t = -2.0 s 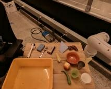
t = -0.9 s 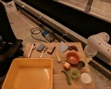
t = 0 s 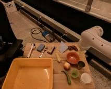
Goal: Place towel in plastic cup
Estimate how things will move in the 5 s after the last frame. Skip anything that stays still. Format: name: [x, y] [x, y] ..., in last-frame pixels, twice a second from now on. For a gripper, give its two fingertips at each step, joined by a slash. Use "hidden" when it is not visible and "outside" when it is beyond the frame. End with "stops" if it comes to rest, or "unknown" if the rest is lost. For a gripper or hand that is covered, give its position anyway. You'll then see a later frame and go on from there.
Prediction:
robot's right gripper: [80, 57]/[77, 46] [80, 57]/[77, 46] [76, 54]/[73, 44] [67, 52]/[64, 43] [64, 53]/[61, 45] [65, 53]/[62, 45] [65, 51]/[62, 44] [63, 52]/[61, 45] [62, 53]/[60, 46] [61, 51]/[60, 49] [61, 50]/[61, 49]

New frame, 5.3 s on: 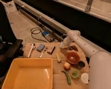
light blue-grey towel: [64, 46] [68, 47] [72, 51] [74, 53] [74, 53] [77, 58] [77, 62] [77, 63] [77, 65] [77, 67] [77, 68]
robot's right gripper: [62, 48]/[61, 48] [64, 47]/[63, 47] [70, 53]/[70, 53] [71, 54]/[71, 53] [71, 54]/[71, 54] [74, 60]/[74, 59] [75, 64]/[74, 63] [75, 67]/[74, 66] [78, 71]/[78, 70] [79, 73]/[79, 72] [78, 74]/[78, 73]

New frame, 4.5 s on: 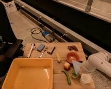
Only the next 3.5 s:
light blue-grey towel: [77, 67] [77, 68] [76, 69] [76, 70] [76, 70] [76, 70] [76, 71] [76, 72]
robot's right gripper: [79, 73]/[79, 72] [78, 74]/[78, 73] [76, 74]/[76, 73] [76, 76]/[76, 75] [77, 78]/[76, 74] [79, 82]/[74, 70] [80, 84]/[74, 69] [80, 84]/[74, 69]

